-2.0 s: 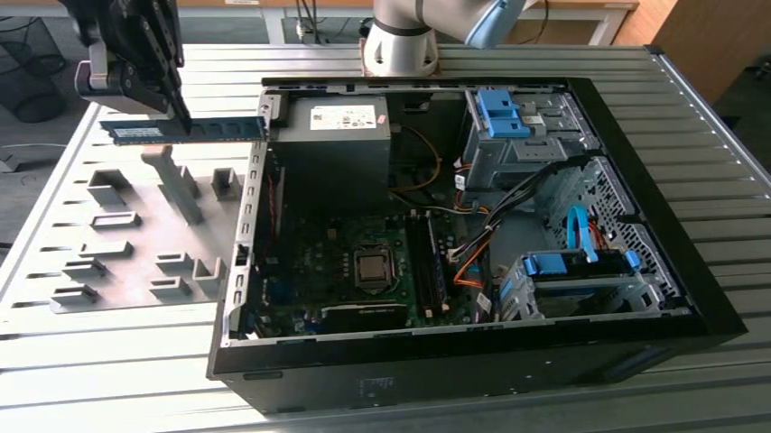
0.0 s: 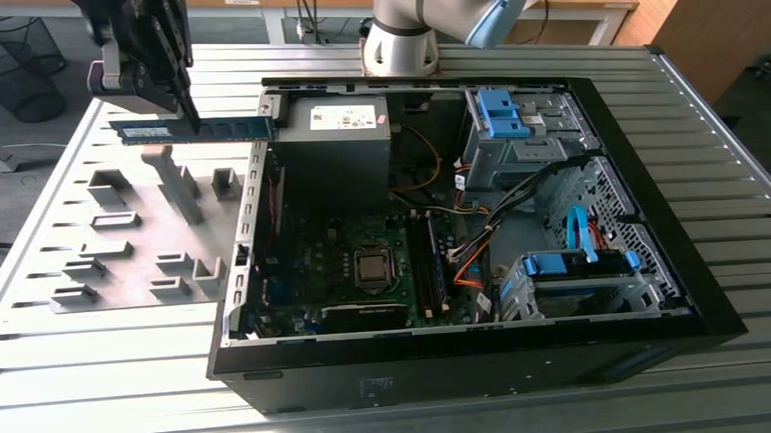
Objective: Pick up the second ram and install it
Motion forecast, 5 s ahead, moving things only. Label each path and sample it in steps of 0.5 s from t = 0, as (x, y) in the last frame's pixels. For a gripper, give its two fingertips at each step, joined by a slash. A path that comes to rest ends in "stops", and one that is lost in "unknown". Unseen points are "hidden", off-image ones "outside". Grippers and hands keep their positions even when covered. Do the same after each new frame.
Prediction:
blue RAM stick: (194, 130) (198, 130) (201, 130) (205, 130) (208, 130) (211, 130) (215, 130) (219, 129) (224, 129) (228, 129) (233, 129)
gripper: (190, 141)/(189, 144) (192, 141)/(191, 144) (196, 141)/(196, 144) (201, 140)/(200, 144) (205, 140)/(204, 144) (208, 140)/(207, 144) (211, 140)/(210, 143) (214, 140)/(214, 143) (218, 140)/(218, 143) (223, 140)/(222, 143) (229, 139)/(228, 143)

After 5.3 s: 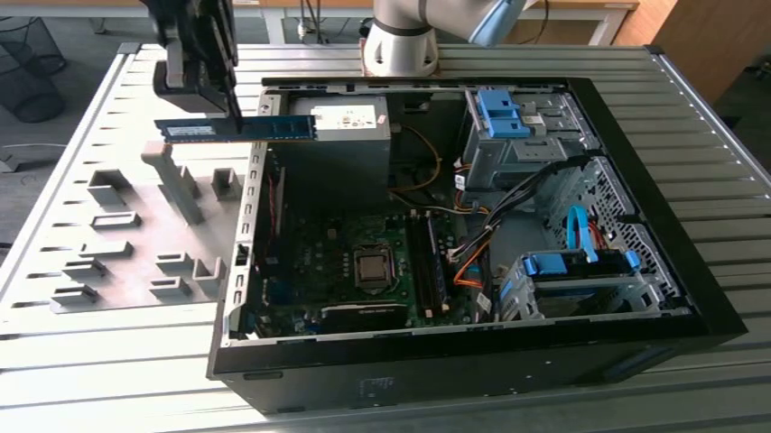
blue RAM stick: (236, 129) (243, 129) (248, 129) (252, 129) (255, 129) (257, 129) (257, 129) (263, 129) (277, 128) (291, 128) (304, 128)
gripper: (232, 139)/(231, 143) (238, 139)/(237, 142) (243, 139)/(243, 142) (247, 139)/(246, 142) (250, 138)/(249, 142) (250, 138)/(250, 142) (250, 138)/(250, 142) (256, 138)/(256, 142) (268, 138)/(268, 141) (281, 137)/(281, 141) (295, 137)/(295, 140)

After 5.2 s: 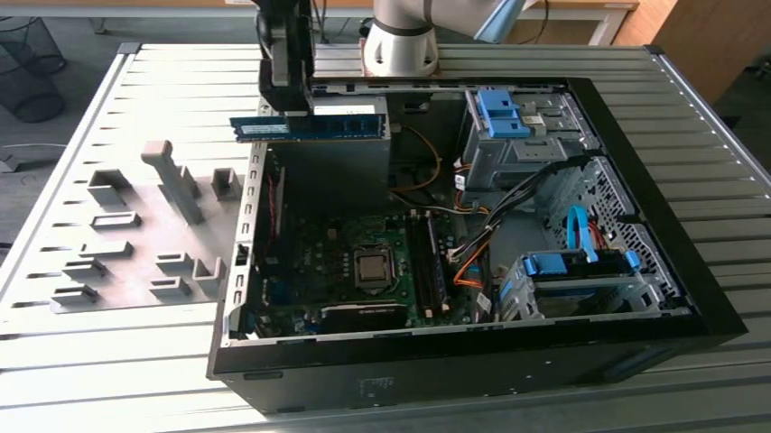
blue RAM stick: (310, 127) (319, 127) (328, 127) (339, 127) (348, 127) (357, 127) (368, 127) (377, 126) (384, 126) (392, 126) (399, 126)
gripper: (301, 137)/(301, 140) (313, 137)/(312, 140) (323, 136)/(323, 140) (333, 136)/(333, 139) (343, 136)/(343, 139) (352, 135)/(352, 139) (361, 135)/(361, 138) (369, 135)/(369, 138) (376, 135)/(377, 138) (385, 135)/(385, 138) (393, 134)/(394, 138)

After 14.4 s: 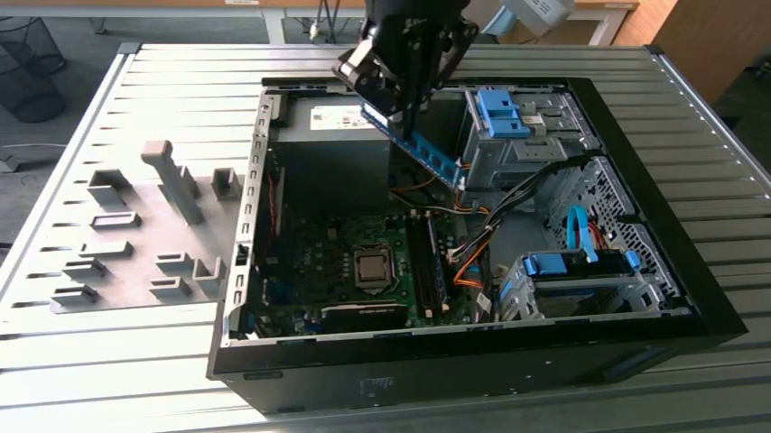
blue RAM stick: (410, 143) (410, 147) (410, 151) (409, 154) (409, 156) (408, 158) (407, 160) stops

